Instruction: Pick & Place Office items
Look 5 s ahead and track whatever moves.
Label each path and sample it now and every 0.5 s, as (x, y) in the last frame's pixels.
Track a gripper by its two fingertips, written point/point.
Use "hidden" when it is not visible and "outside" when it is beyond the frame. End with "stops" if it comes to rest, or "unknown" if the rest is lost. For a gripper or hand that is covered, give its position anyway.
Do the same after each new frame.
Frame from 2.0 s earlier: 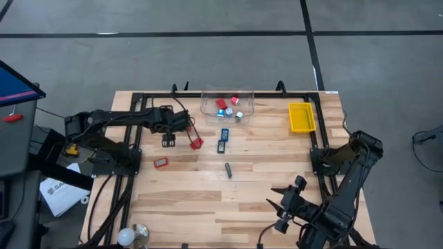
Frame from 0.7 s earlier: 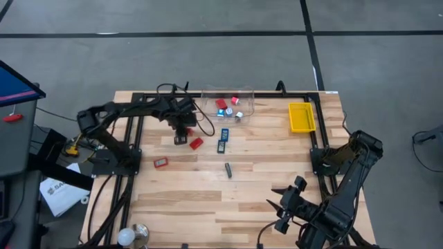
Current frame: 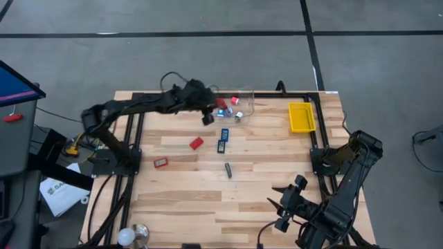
red stamp with grey label: (161, 163) (161, 163) (161, 163) (161, 163) (161, 163) (161, 163) (161, 163) (161, 163) (161, 163) (179, 164) (202, 166)
robot's left gripper: (216, 103)/(218, 107) (212, 95)/(214, 99) (212, 96)/(215, 101) (204, 103)/(208, 115) (164, 144)/(168, 153) (158, 156)/(161, 166) (161, 157)/(164, 167) (164, 157)/(167, 166) (164, 159)/(166, 164) (169, 159)/(171, 165) (205, 162)/(205, 167)

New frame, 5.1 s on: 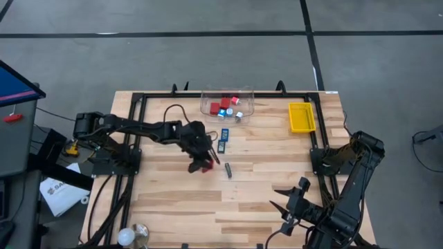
red stamp with grey label: (207, 166) (225, 167) (226, 172) (225, 177) (224, 180) (224, 178) (224, 178) (225, 176) (226, 175) (242, 147) (258, 112)
robot's left gripper: (212, 163)/(211, 168) (229, 164)/(225, 171) (229, 168)/(223, 176) (227, 173)/(221, 180) (225, 176)/(220, 184) (226, 175)/(220, 183) (225, 175)/(220, 183) (226, 174)/(221, 182) (225, 172)/(216, 184) (206, 154)/(202, 166) (200, 133)/(200, 144)
robot's right gripper: (270, 201)/(274, 191) (267, 198)/(271, 188) (257, 187)/(265, 174) (239, 188)/(247, 172) (227, 192)/(233, 175) (221, 186)/(227, 169) (219, 183)/(225, 166) (221, 179)/(224, 169) (221, 178)/(224, 168) (241, 149)/(246, 141) (255, 114)/(262, 108)

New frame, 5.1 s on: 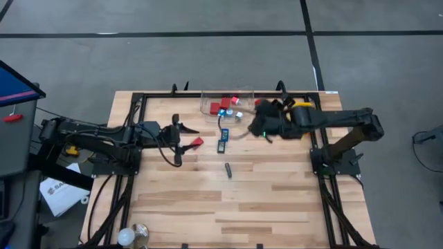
red stamp with grey label: (261, 104) hidden (302, 95) hidden hidden hidden hidden hidden (293, 116) stops
robot's left gripper: (200, 133)/(200, 144) (200, 133)/(200, 144) (200, 133)/(201, 144) (200, 133)/(201, 144) (200, 133)/(201, 144) (200, 134)/(201, 145) (200, 134)/(201, 145) (200, 134)/(201, 145) (200, 134)/(201, 145) (199, 132)/(201, 143) (195, 123)/(198, 134)
robot's right gripper: (258, 109)/(264, 103) (269, 94)/(275, 90) (295, 100)/(302, 98) (293, 107)/(299, 106) (293, 112)/(300, 111) (294, 112)/(301, 111) (294, 111)/(301, 110) (294, 111)/(302, 109) (283, 108)/(291, 105) (252, 144)/(257, 139) (236, 175)/(240, 171)

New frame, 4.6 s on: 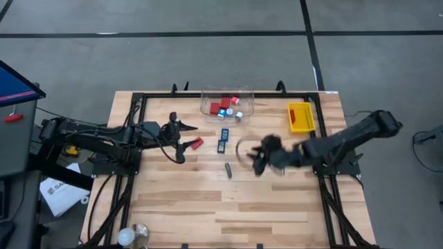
robot's left gripper: (198, 129)/(200, 139) (193, 123)/(196, 133) (182, 122)/(185, 132) stops
robot's right gripper: (247, 153)/(252, 148) (232, 178)/(236, 173) (225, 178)/(234, 170) (227, 179)/(236, 172) (226, 176)/(235, 169) (230, 173)/(234, 170) (249, 158)/(251, 157) (293, 119)/(296, 119) (305, 115)/(307, 115) stops

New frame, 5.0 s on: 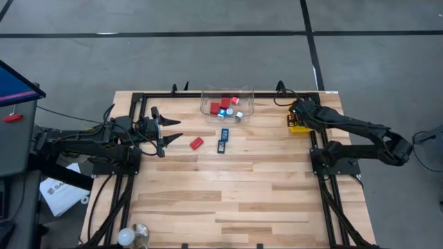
robot's right gripper: (304, 118)/(306, 118) (304, 116)/(307, 116) (304, 115)/(308, 115) (298, 115)/(307, 114) (262, 132)/(269, 129) (227, 153)/(233, 149) (209, 150)/(218, 142) (197, 143)/(204, 136) (196, 139)/(196, 138) (198, 140)/(198, 140) (200, 141)/(200, 141)

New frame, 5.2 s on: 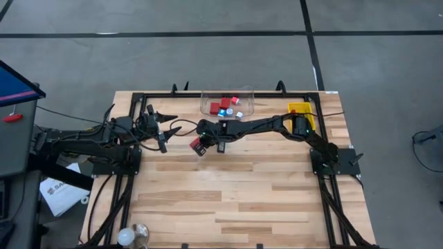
robot's left gripper: (178, 116)/(182, 126) (178, 116)/(182, 126) (178, 116)/(182, 126) (178, 116)/(182, 126) (179, 118)/(182, 128) (179, 119)/(182, 129) (171, 127)/(173, 136) (175, 127)/(178, 136) (182, 130)/(183, 140) stops
robot's right gripper: (201, 141)/(201, 141) (201, 141)/(201, 141) (190, 144)/(190, 144) (192, 145)/(192, 145) (190, 151)/(190, 151) (206, 153)/(206, 153) (216, 156)/(216, 156) (224, 158)/(224, 158) (228, 164)/(231, 156) (231, 163)/(231, 150) (231, 171)/(228, 159)

